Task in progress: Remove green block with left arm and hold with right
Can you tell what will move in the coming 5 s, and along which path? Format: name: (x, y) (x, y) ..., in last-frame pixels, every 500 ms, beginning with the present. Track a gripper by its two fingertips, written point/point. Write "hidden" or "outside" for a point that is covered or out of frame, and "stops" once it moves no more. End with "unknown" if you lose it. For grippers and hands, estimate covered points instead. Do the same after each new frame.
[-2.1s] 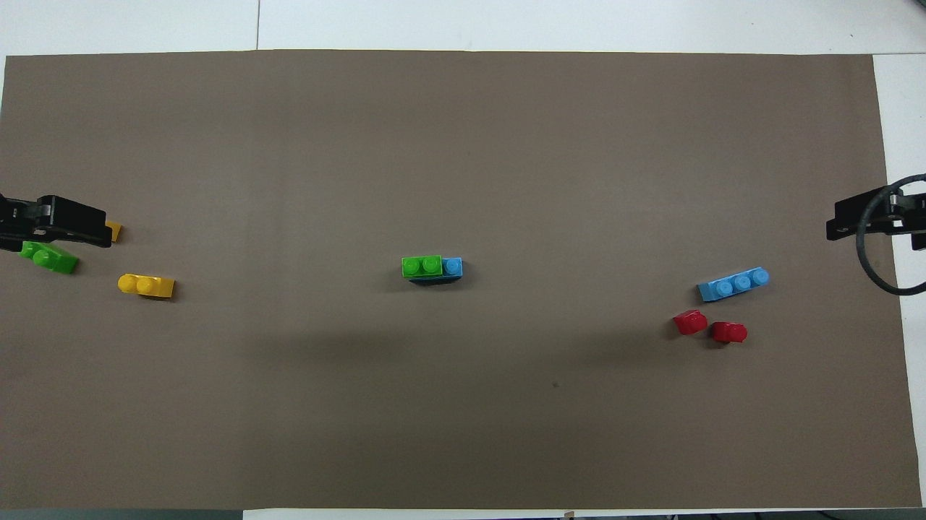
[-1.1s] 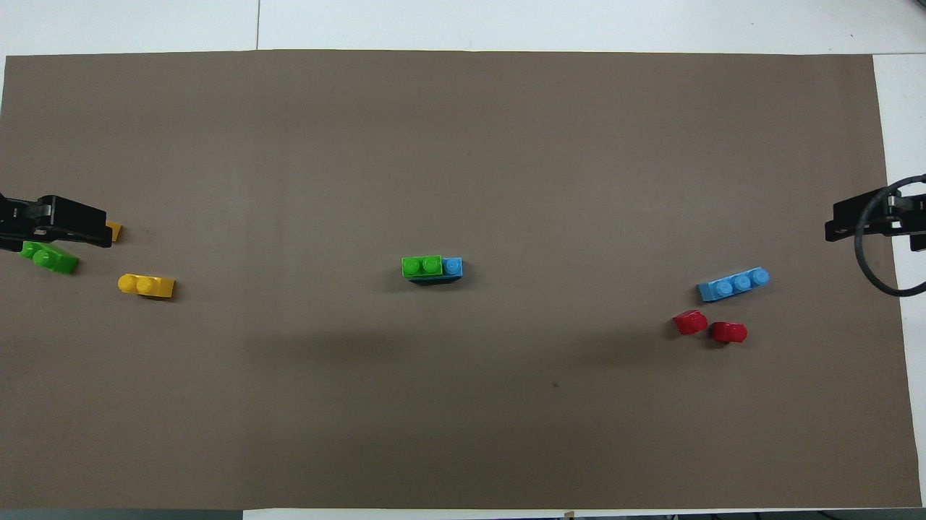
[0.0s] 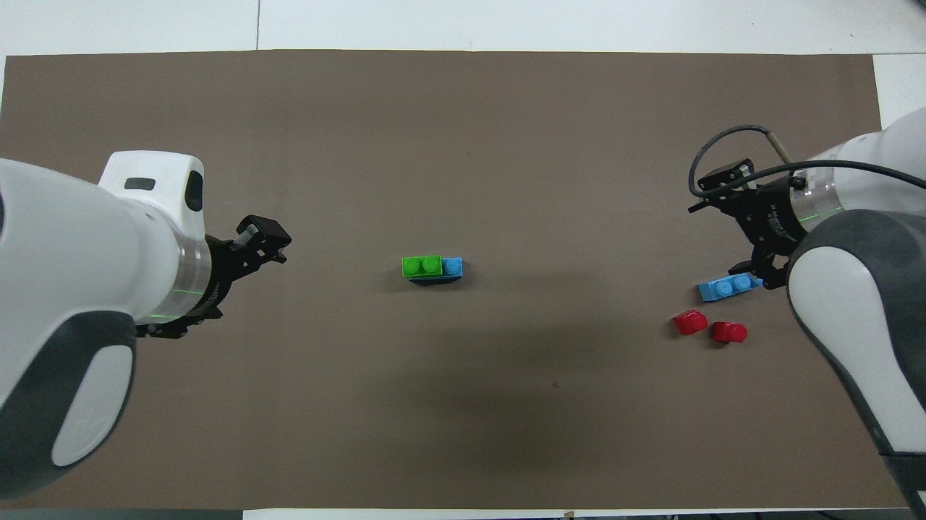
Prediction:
robot's left gripper: (275, 254)/(216, 305) (355, 256)/(333, 324) (395, 242)/(396, 303) (399, 228)/(407, 284) (408, 233)/(415, 286) (407, 234)/(413, 286) (407, 236)/(413, 289) (407, 237)/(413, 289) (407, 237)/(413, 289) (410, 252)/(413, 276) (411, 253)/(413, 272)
robot's right gripper: (731, 266)/(694, 210) (646, 263)/(633, 205) (592, 264)/(584, 209) (540, 266)/(537, 214) (497, 277)/(495, 225) (470, 286)/(470, 235) (458, 292)/(457, 243) (454, 282)/(454, 255) (454, 277)/(454, 259) stops

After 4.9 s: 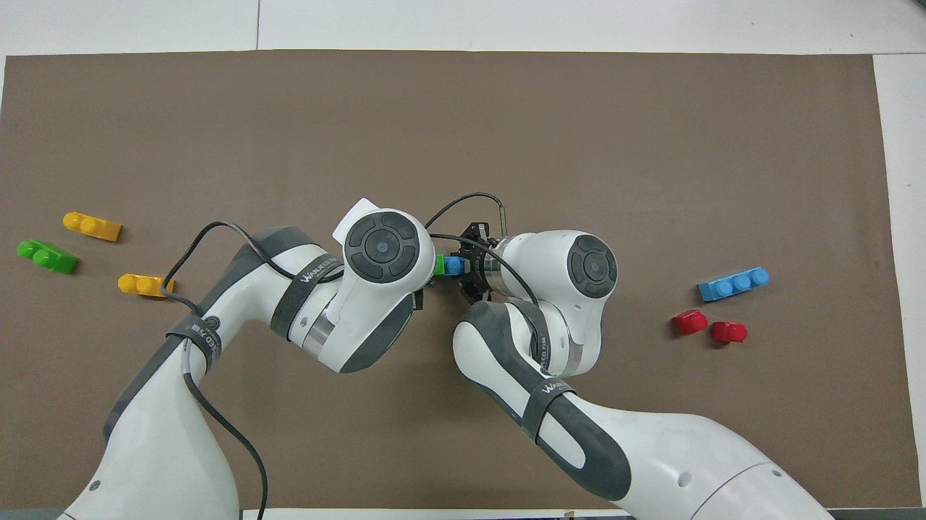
green block: (425, 266) (390, 242) (333, 228) (266, 220) (209, 218) (197, 221) (202, 222) (189, 220) stops
long blue block: (435, 267) (434, 267) (434, 267) (484, 246) (596, 212) (668, 214) (671, 230) stops
robot's left gripper: (412, 255)/(414, 274) (382, 234)/(385, 254) (317, 217)/(319, 238) (249, 204)/(243, 225) (201, 201)/(193, 220) (196, 206)/(188, 224) (197, 206)/(189, 222) (179, 203)/(171, 219) (180, 194)/(164, 223) (168, 166)/(130, 206) (159, 179)/(100, 211)
robot's right gripper: (457, 274)/(456, 255) (455, 273)/(454, 255) (455, 274)/(454, 255) (487, 254)/(485, 235) (612, 219)/(607, 199) (691, 224)/(687, 205) (686, 240)/(683, 221) (686, 245)/(682, 222) (703, 248)/(695, 202) (774, 240)/(747, 186) (860, 234)/(798, 197)

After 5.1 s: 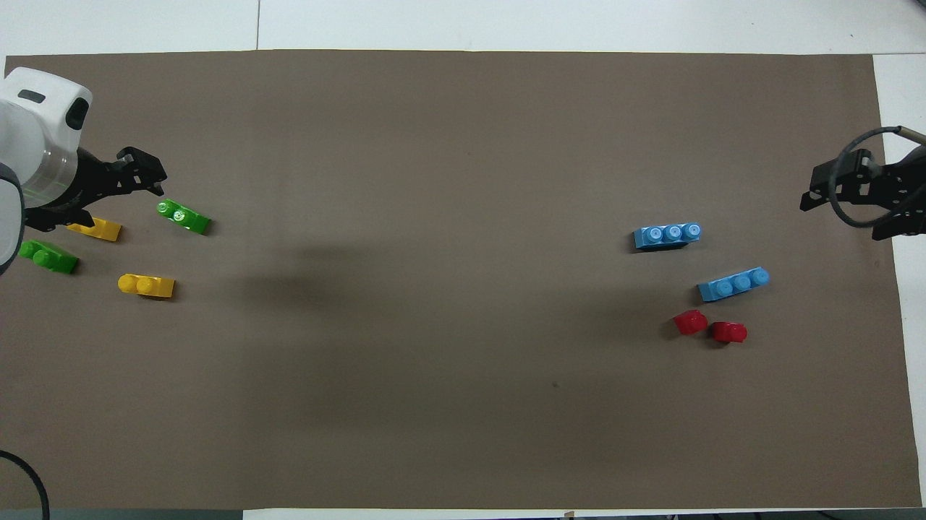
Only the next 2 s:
robot's left gripper: (153, 187)/(89, 217) (120, 223)/(40, 241) (104, 262)/(20, 271) (96, 265)/(10, 271) (95, 268)/(9, 274)
robot's right gripper: (874, 230)/(806, 203) (873, 239)/(794, 233) (873, 235)/(795, 234) (875, 234)/(797, 235) (893, 233)/(810, 234)

